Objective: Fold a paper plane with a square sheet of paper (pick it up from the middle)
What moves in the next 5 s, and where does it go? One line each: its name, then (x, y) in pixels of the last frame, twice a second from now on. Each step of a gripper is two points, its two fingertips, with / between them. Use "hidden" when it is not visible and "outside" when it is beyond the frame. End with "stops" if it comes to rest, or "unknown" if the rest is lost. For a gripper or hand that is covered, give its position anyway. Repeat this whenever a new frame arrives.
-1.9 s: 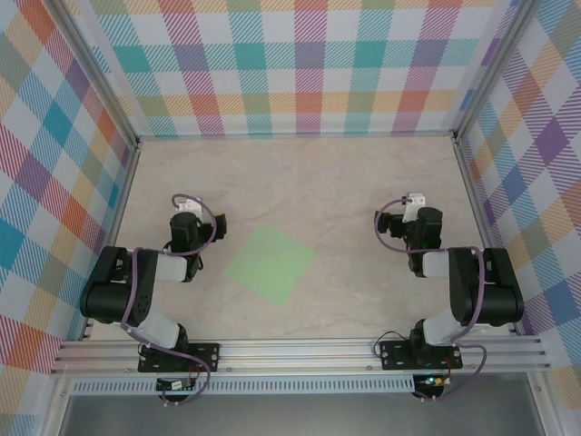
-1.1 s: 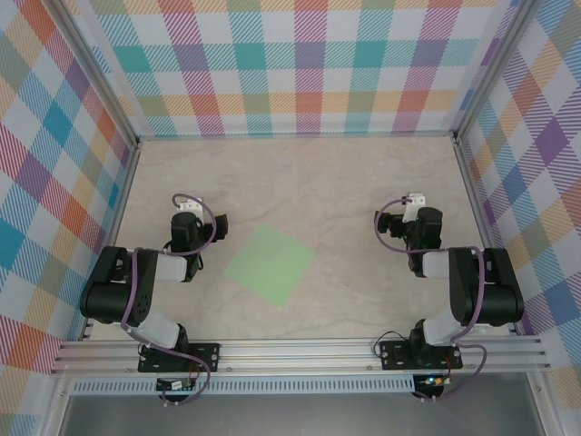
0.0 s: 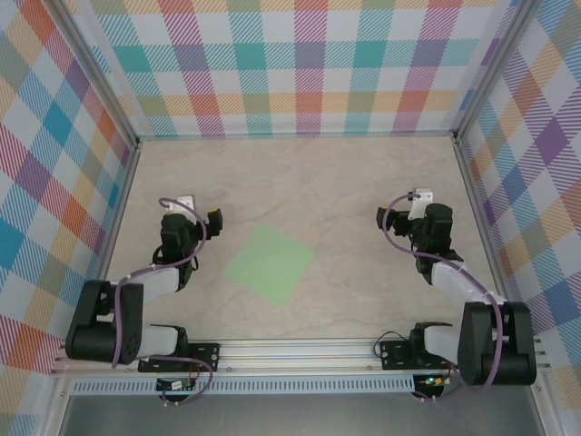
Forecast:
light green paper sheet: (271, 263) (271, 263) (271, 263) (271, 263) (277, 261) (284, 258) (292, 255) (301, 251) (310, 248) (317, 245) (318, 246)
robot's left gripper: (182, 212)/(213, 209) (160, 210)/(191, 196) (176, 238)/(205, 223) (192, 252)/(218, 235) (194, 257)/(218, 240) (197, 263)/(221, 246) (203, 264)/(226, 248) (206, 261)/(227, 246) (222, 264)/(242, 249) (246, 258)/(271, 247) (241, 248)/(266, 237)
robot's right gripper: (383, 207)/(413, 206) (383, 219)/(408, 231) (354, 233)/(373, 249) (306, 244)/(326, 253) (262, 275)/(283, 282) (263, 280)/(283, 284) (304, 261)/(326, 257) (283, 257)/(305, 262) (297, 256)/(318, 260) (311, 253)/(334, 255) (303, 236)/(334, 238)

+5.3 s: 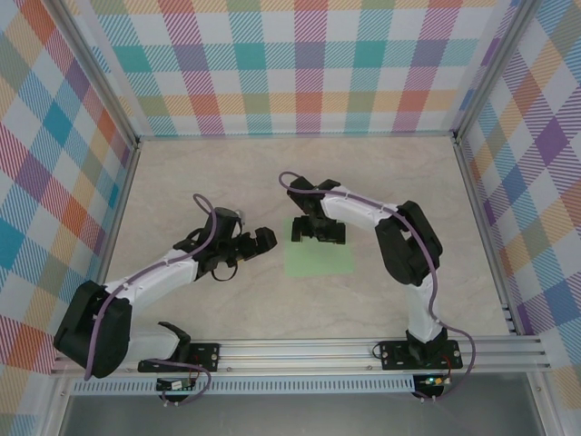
robot's right gripper: (302, 240)/(333, 242) (301, 242)/(332, 243) (301, 243)/(331, 244) (301, 243)/(331, 244) (301, 243)/(331, 243) (298, 243)/(328, 242) (298, 243)/(327, 243) (297, 242)/(328, 241) (298, 243)/(329, 241) (301, 243)/(329, 242) (311, 242)/(320, 242)

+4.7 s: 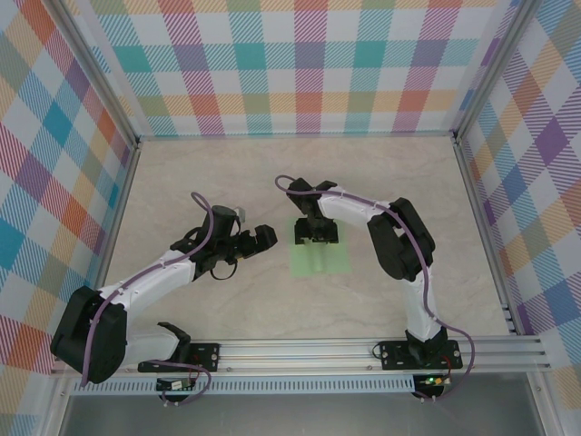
light green paper sheet: (319, 246) (308, 240) (301, 239) (298, 247) (300, 251) (308, 253) (315, 255) stops
robot's left gripper: (250, 249)/(274, 238) (246, 248)/(270, 237) (243, 250)/(263, 234) (256, 256)/(274, 239) (266, 257)/(283, 242) (278, 258)/(292, 248) (287, 262)/(299, 253) (296, 259)/(303, 254) (298, 260)/(306, 254) (306, 261)/(310, 258) (303, 258)/(304, 258)
robot's right gripper: (304, 243)/(326, 242) (310, 236)/(316, 236) (292, 229)/(298, 232) (293, 245)/(302, 251) (299, 244)/(312, 252) (306, 246)/(322, 256) (311, 247)/(329, 259) (314, 248)/(332, 261) (315, 249)/(333, 262) (315, 249)/(332, 261) (327, 244)/(347, 257)

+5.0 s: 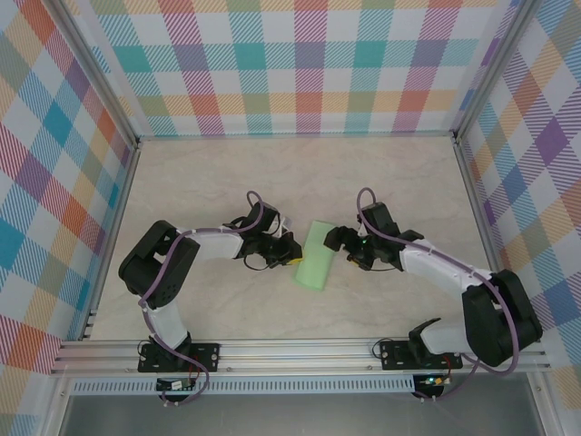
robot's left gripper: (303, 258)/(304, 258) (302, 259)/(302, 259) (301, 259)/(301, 259) (301, 259)/(301, 259) (298, 261)/(302, 259) (285, 253)/(293, 250) (284, 254)/(293, 250) (283, 254)/(293, 250) (283, 254)/(293, 250) (283, 254)/(293, 250) (277, 254)/(286, 251)
robot's right gripper: (326, 244)/(346, 257) (332, 256)/(350, 269) (325, 256)/(341, 269) (322, 256)/(334, 267) (323, 255)/(331, 261) (322, 250)/(331, 254) (325, 256)/(337, 259) stops

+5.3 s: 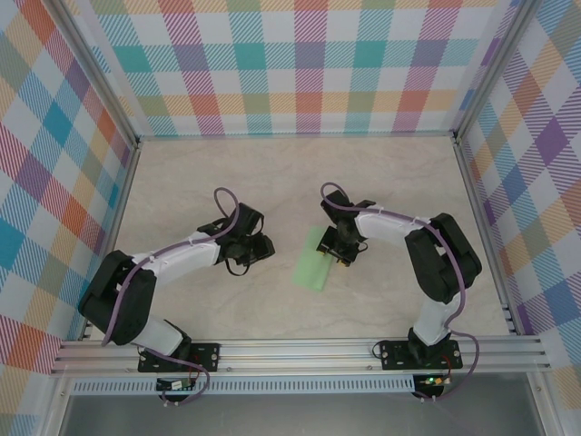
robot's left gripper: (261, 255)/(269, 251) (259, 255)/(267, 251) (262, 256)/(271, 252) (268, 256)/(276, 252) (272, 254)/(280, 251) (286, 253)/(289, 252) (303, 250)/(303, 250) (306, 254)/(306, 254) stops
robot's right gripper: (323, 253)/(337, 261) (322, 253)/(337, 261) (322, 254)/(338, 261) (323, 254)/(338, 261) (322, 254)/(338, 262) (322, 254)/(338, 262) (322, 254)/(338, 262) (322, 254)/(338, 262) (320, 252)/(338, 261) (322, 245)/(327, 248) (319, 257)/(319, 257)

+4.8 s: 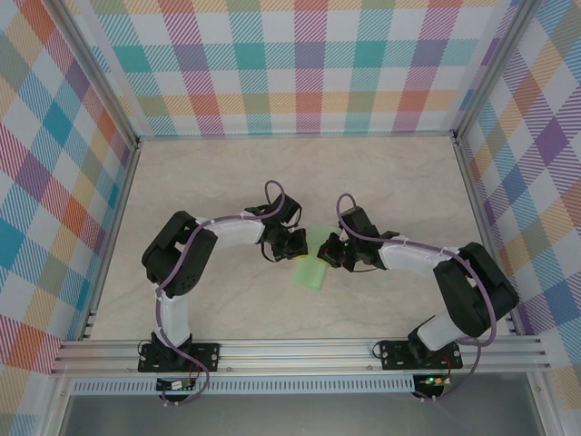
robot's right gripper: (319, 257)/(319, 257) (325, 265)/(325, 265) (326, 265)/(326, 265) (323, 270)/(323, 270) (322, 266)/(322, 266) (318, 274)/(318, 274) (320, 277)/(321, 277) (316, 283)/(316, 283) (316, 280)/(316, 280) (315, 288)/(316, 288) (318, 287)/(318, 287)

